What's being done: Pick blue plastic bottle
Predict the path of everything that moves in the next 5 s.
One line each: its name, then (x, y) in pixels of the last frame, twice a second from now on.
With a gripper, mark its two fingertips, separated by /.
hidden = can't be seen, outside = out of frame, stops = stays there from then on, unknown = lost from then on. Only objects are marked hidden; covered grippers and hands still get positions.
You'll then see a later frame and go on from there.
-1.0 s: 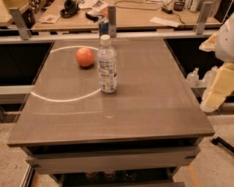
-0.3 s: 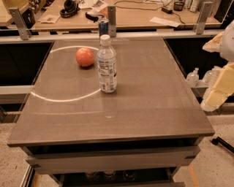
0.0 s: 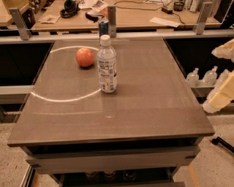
robot gripper: (207, 109)/(213, 53) (206, 111)/(218, 58) (200, 108)/(215, 57) (189, 106)/(205, 56) (178, 104)/(196, 56) (158, 99)/(180, 56) (141, 94)/(163, 53) (128, 93)/(148, 52) (117, 91)/(135, 53) (111, 90)/(127, 53) (106, 86)/(119, 55)

